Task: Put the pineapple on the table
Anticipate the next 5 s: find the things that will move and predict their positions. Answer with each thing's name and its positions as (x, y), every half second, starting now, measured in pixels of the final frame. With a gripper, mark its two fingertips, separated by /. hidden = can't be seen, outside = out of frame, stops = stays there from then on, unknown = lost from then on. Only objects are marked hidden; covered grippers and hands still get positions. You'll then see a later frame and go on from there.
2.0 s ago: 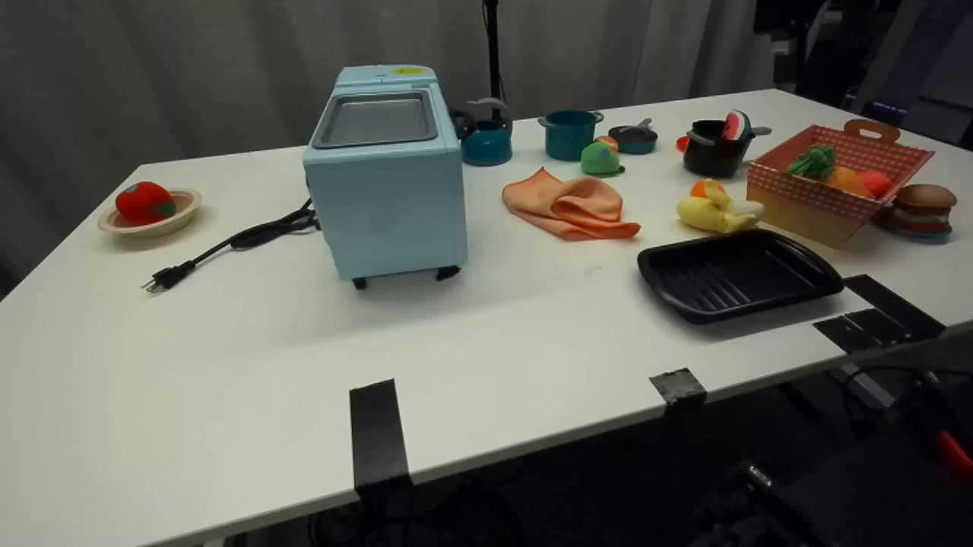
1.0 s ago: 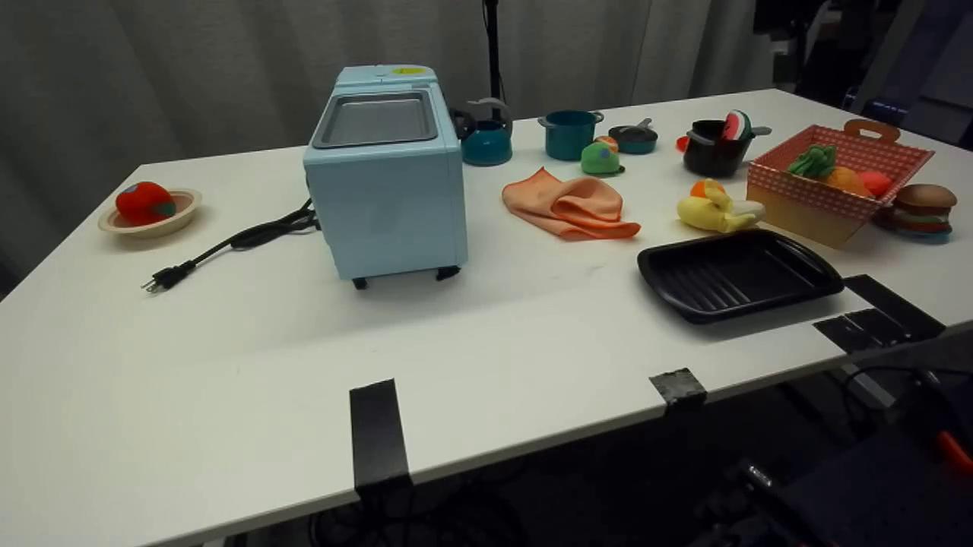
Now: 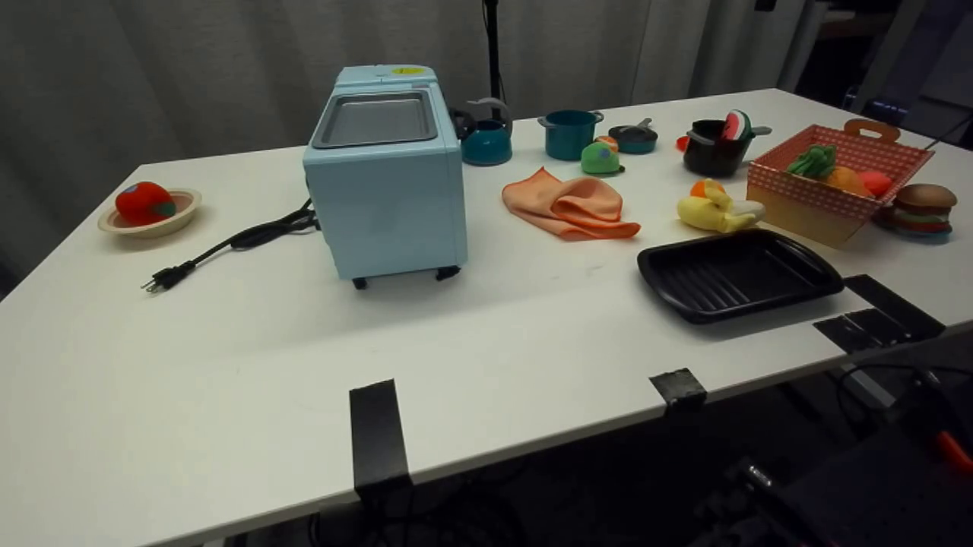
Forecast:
plush pineapple: (827, 178) (827, 178) (827, 178) (827, 178) (827, 178) (824, 173) (823, 138) (834, 44) (793, 16) (742, 3) (705, 28)
gripper: outside/(766, 9) (829, 53)/(776, 55) (836, 116)/(783, 116) (841, 151)/(788, 152) (828, 163)/(788, 163) (810, 165)/(798, 165) (816, 118)/(810, 118) (835, 4)/(829, 4) outside outside outside

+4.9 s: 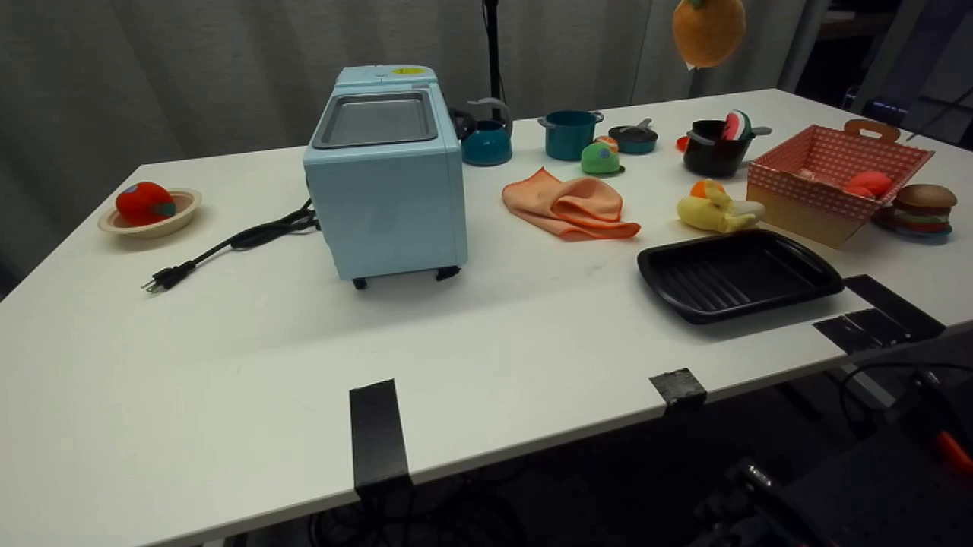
plush pineapple: (707, 24) (688, 54) (661, 100) (649, 135) (629, 164) (614, 184) stops
gripper: outside (685, 25)/(680, 26) (655, 77)/(650, 78) (642, 114)/(637, 115) (651, 124)/(632, 127) (670, 96)/(627, 105) (689, 57)/(644, 66) (710, 43)/(664, 53) stops

